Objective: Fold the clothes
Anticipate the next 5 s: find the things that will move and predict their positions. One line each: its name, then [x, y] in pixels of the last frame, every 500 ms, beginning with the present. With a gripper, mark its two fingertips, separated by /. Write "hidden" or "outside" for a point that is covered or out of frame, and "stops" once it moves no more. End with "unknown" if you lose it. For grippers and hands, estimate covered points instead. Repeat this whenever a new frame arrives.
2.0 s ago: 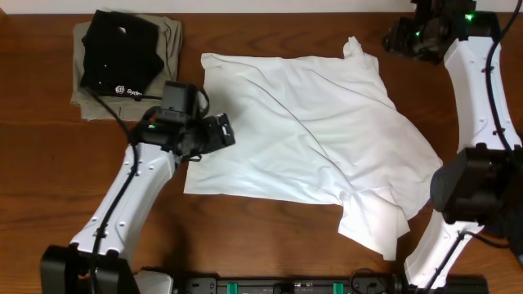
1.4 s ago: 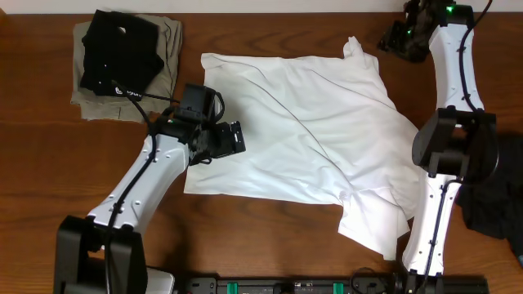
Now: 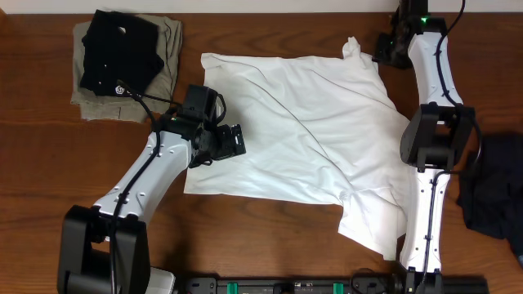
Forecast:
white t-shirt: [312, 140] [312, 140] [312, 140] [312, 140] [312, 140] [312, 140] [312, 140] [313, 139] [319, 136] [325, 134] [326, 134]
robot's right gripper: [375, 56]/[389, 60] [372, 55]/[383, 59] [371, 54]/[384, 59] [364, 44]/[382, 49] [367, 43]/[383, 47] [365, 53]/[380, 56] [365, 60]/[376, 62] [374, 62]/[374, 62] [391, 65]/[391, 65] [406, 39]/[406, 39] [394, 46]/[423, 50]

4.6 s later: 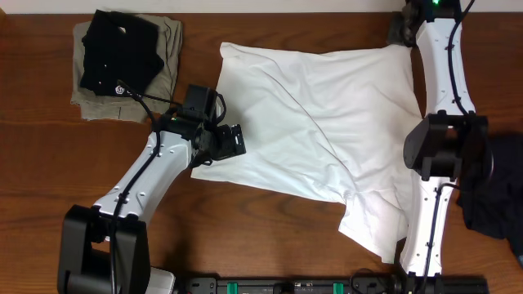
white t-shirt: [326, 133] [327, 134] [327, 135] [327, 135] [328, 135] [343, 130] [354, 127] stops
robot's left gripper: [209, 154]/[243, 146] [209, 155]/[243, 146] [209, 156]/[243, 147] [209, 156]/[243, 148] [209, 157]/[243, 148] [209, 157]/[243, 148] [212, 157]/[245, 149] [230, 158]/[265, 162] [212, 163]/[247, 160] [215, 166]/[249, 162] [210, 157]/[243, 153]
robot's right gripper: [406, 35]/[411, 36] [394, 52]/[424, 56] [411, 65]/[434, 68] [394, 84]/[413, 85] [401, 88]/[402, 88] [428, 76]/[428, 76] [424, 77]/[437, 77] [401, 89]/[414, 91] [385, 78]/[432, 84] [380, 140]/[428, 150] [375, 193]/[420, 207]

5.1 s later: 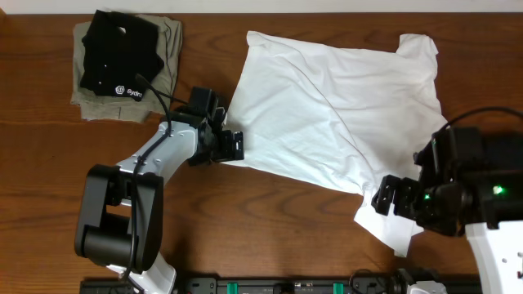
white t-shirt: [354, 127] [354, 127] [353, 127] [345, 128] [336, 129] [327, 131] [320, 132] stops
robot's left gripper: [210, 156]/[243, 153] [220, 155]/[233, 154] [222, 158]/[224, 158] [207, 156]/[207, 156] [201, 156]/[202, 155] [178, 158]/[179, 157] stops
robot's right gripper: [373, 199]/[417, 215] [369, 210]/[403, 230] [372, 215]/[400, 235] [379, 226]/[402, 253] [385, 225]/[407, 254] [380, 224]/[403, 253] [361, 235]/[382, 261] [359, 235]/[378, 259] [356, 225]/[377, 247] [350, 228]/[370, 245] [357, 238]/[357, 238]

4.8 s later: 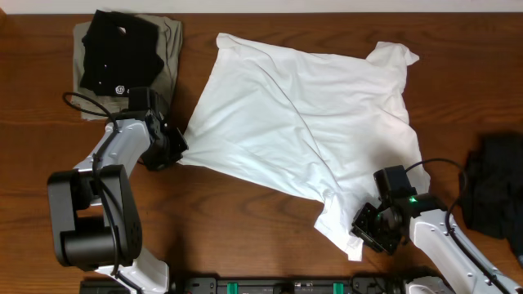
white t-shirt: [319, 131] [313, 130] [303, 129] [295, 128] [294, 125] stops
robot's left gripper: [178, 158]/[179, 158] [179, 165]/[179, 165] [172, 168]/[172, 167] [157, 177]/[157, 177] [155, 167]/[156, 167] [159, 140]/[160, 140] [173, 130]/[174, 130] [172, 130]/[172, 130] [169, 129]/[172, 126] [165, 135]/[177, 127] [152, 143]/[182, 123]
robot's right gripper: [352, 233]/[360, 240] [364, 219]/[364, 219] [373, 199]/[373, 199] [382, 187]/[382, 187] [382, 175]/[382, 175] [384, 179]/[384, 179] [390, 182]/[390, 182] [395, 179]/[395, 179] [395, 170]/[403, 179] [388, 153]/[414, 174] [349, 184]/[373, 192]

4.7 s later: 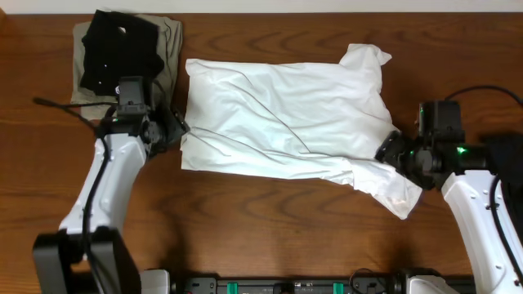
robot's left gripper: [155, 141]/[182, 123] [152, 146]/[183, 125] [152, 146]/[183, 126] [152, 146]/[183, 126] [152, 146]/[183, 126] [152, 147]/[183, 126] [152, 148]/[184, 130] [181, 161]/[212, 151] [216, 154]/[217, 154] [219, 158]/[220, 158] [220, 159]/[220, 158]
robot's right gripper: [375, 153]/[401, 169] [349, 189]/[370, 195] [353, 179]/[374, 184] [362, 175]/[370, 176] [365, 162]/[365, 162] [373, 142]/[373, 142] [364, 143]/[402, 153] [358, 157]/[390, 165] [360, 175]/[362, 176] [367, 175]/[367, 175] [371, 172]/[371, 172]

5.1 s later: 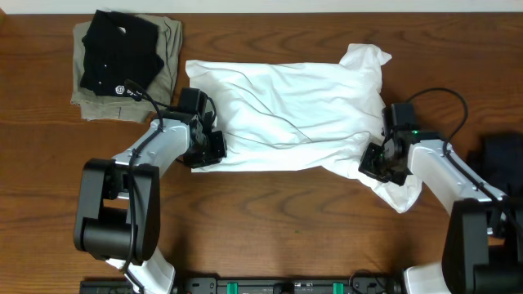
robot's left gripper: [220, 159]/[221, 159] [212, 161]/[213, 161] [200, 161]/[200, 161] [198, 168]/[198, 168] [189, 169]/[190, 168] [171, 161]/[182, 154] [176, 161]/[192, 151] stops
robot's right gripper: [370, 172]/[370, 172] [373, 164]/[373, 164] [388, 160]/[388, 160] [414, 136]/[415, 137] [422, 123]/[422, 123] [382, 133]/[385, 134] [352, 157]/[365, 159] [360, 160]/[374, 161] [359, 158]/[371, 157] [363, 152]/[363, 152] [347, 109]/[347, 109]

